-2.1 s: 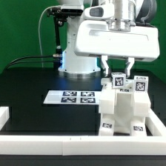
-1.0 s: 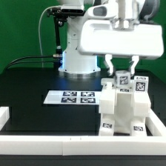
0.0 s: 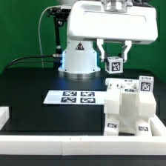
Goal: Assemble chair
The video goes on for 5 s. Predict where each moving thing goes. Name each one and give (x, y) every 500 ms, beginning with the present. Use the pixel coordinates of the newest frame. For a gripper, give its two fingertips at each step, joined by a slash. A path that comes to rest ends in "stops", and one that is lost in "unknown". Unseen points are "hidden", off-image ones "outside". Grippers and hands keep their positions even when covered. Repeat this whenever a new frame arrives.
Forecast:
white cube nut with tags: (114, 65) (112, 69) (112, 76) (115, 78) (114, 79) (112, 80) stops
gripper: (107, 61)/(119, 61) (105, 65)/(117, 66) (105, 71)/(117, 72) (109, 73)/(121, 74) (108, 75)/(119, 75) (101, 74)/(126, 76) (104, 71)/(132, 71) (106, 70)/(134, 69) (95, 70)/(124, 67) (95, 76)/(124, 73) (99, 81)/(128, 79)

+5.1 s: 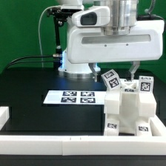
white cube nut with tags: (111, 80) (114, 79) (113, 79) (113, 80) (113, 80) (113, 80) (113, 80) (115, 80) (116, 80) (115, 80) (114, 81)
gripper: (99, 81)/(127, 79) (107, 81)/(119, 80) (107, 80)/(119, 81) (108, 80)/(119, 82) (103, 79)/(125, 83) (96, 74)/(126, 72) (100, 78)/(125, 73) (105, 80)/(127, 75) (110, 78)/(122, 77) (110, 78)/(122, 79) (111, 78)/(121, 80)

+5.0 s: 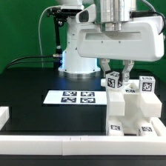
white cube nut with tags: (114, 81) (114, 81) (114, 81) (114, 81) (114, 81) (115, 82) (116, 82) stops
gripper: (111, 78)/(121, 80) (107, 78)/(125, 80) (99, 79)/(129, 78) (102, 79)/(127, 78) (108, 79)/(121, 79) (112, 78)/(122, 79) (113, 79)/(121, 80) (103, 80)/(131, 81) (102, 81)/(131, 81) (111, 80)/(122, 81) (116, 80)/(120, 82)

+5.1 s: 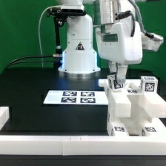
gripper: (116, 80)/(120, 82) (109, 79)/(131, 82) (106, 80)/(134, 81) (113, 80)/(126, 81) (117, 79)/(122, 82) (115, 80)/(123, 82) (106, 80)/(134, 81) (101, 82)/(130, 81) (109, 82)/(123, 82) (112, 81)/(122, 82) (114, 81)/(118, 83)

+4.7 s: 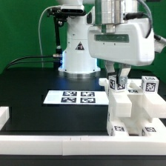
gripper: (113, 80)/(120, 82) (113, 81)/(119, 83) (106, 80)/(132, 83) (103, 81)/(133, 83) (111, 81)/(124, 82) (112, 81)/(118, 83) (114, 80)/(115, 83) (115, 81)/(113, 83) (111, 80)/(126, 85) (104, 83)/(131, 86) (113, 84)/(122, 85)

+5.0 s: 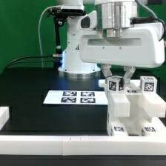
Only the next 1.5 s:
gripper: (113, 84)/(122, 85) (116, 83)/(119, 86) (120, 83)/(118, 86) (121, 82)/(118, 87)

